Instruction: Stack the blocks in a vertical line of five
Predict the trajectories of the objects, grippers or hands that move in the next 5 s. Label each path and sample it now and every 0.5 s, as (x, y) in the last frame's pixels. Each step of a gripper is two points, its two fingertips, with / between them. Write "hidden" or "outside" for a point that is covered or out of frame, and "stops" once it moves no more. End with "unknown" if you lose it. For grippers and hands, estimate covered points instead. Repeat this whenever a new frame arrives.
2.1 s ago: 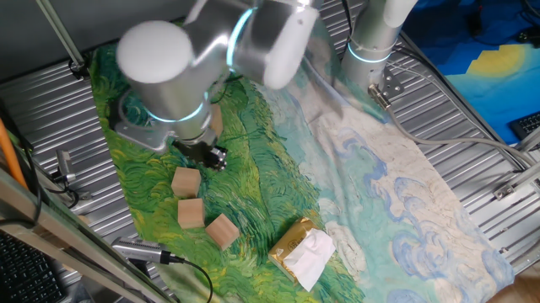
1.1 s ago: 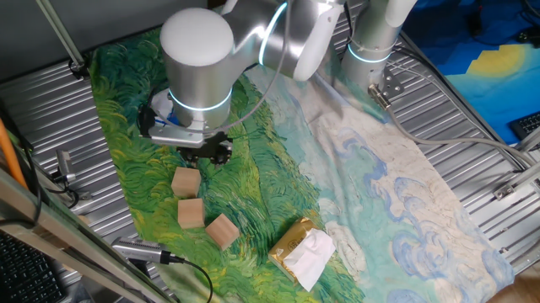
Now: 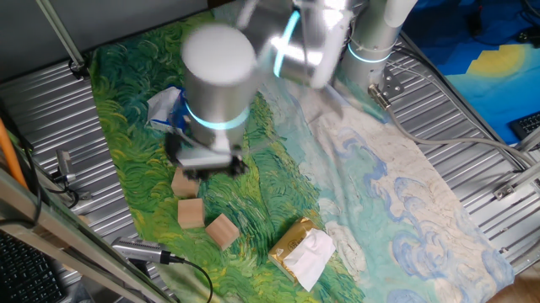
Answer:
gripper: (232, 179)/(202, 182) (233, 194)/(201, 198) (238, 196)/(206, 205) (242, 200)/(212, 211) (242, 201)/(211, 212) (242, 200)/(212, 211) (243, 202)/(211, 209) (243, 208)/(212, 203) (238, 212)/(218, 202) (237, 213)/(219, 200) (241, 221)/(218, 203)

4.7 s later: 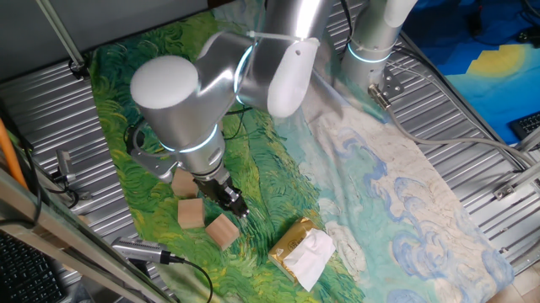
gripper: (238, 213)/(218, 200) (241, 224)/(219, 206) (243, 227)/(220, 208) (243, 225)/(218, 208) (239, 225)/(221, 210) (239, 224)/(222, 210) (240, 228)/(218, 209) (238, 235)/(216, 216) (238, 238)/(216, 219) (238, 240)/(216, 221) (238, 242)/(216, 223)

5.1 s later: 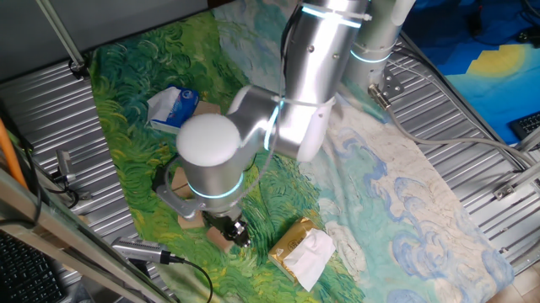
wooden block: (223, 235) (223, 236) (225, 234) (229, 220) (232, 214) (234, 211) (235, 210) (234, 210) (228, 195) (211, 164) (200, 143)
gripper: (239, 242)/(216, 224) (237, 241)/(217, 226) (235, 238)/(218, 225) (238, 222)/(220, 210) (246, 210)/(227, 198) (245, 213)/(226, 200) (244, 213)/(228, 198) (244, 213)/(228, 197) (238, 202)/(221, 187) (217, 165)/(201, 153) (207, 142)/(191, 132)

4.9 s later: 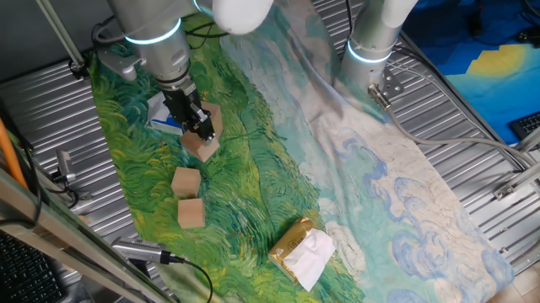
wooden block: (200, 143) (200, 143) (200, 142) (200, 142) (199, 142) (197, 124) (196, 109) (200, 105) stops
gripper: (207, 142)/(191, 132) (207, 144)/(192, 132) (206, 145)/(191, 132) (207, 144)/(191, 131) (207, 141)/(190, 130) (202, 115)/(184, 106) (206, 105)/(186, 98) (213, 101)/(193, 96) stops

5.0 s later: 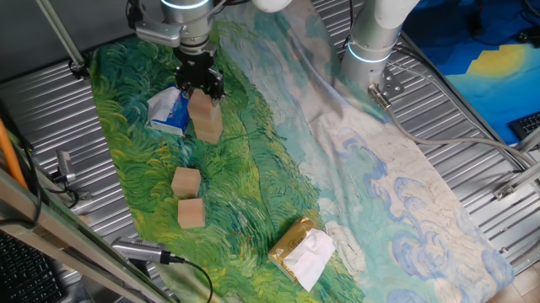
gripper: (213, 104)/(193, 99) (213, 104)/(193, 98) (213, 103)/(194, 97) (214, 103)/(194, 98) (214, 103)/(195, 97) (214, 103)/(194, 98) (217, 103)/(191, 96) (219, 95)/(191, 88) (211, 113)/(182, 104) (198, 151)/(167, 144) (202, 174)/(172, 166)

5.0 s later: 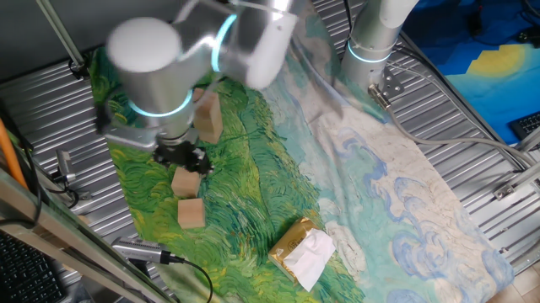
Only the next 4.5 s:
gripper: (202, 174)/(172, 166) (208, 185)/(179, 178) (209, 185)/(180, 179) (209, 184)/(180, 179) (209, 184)/(180, 178) (209, 184)/(180, 178) (209, 184)/(180, 178) (210, 183)/(179, 180) (202, 196)/(172, 193) (205, 202)/(175, 199)

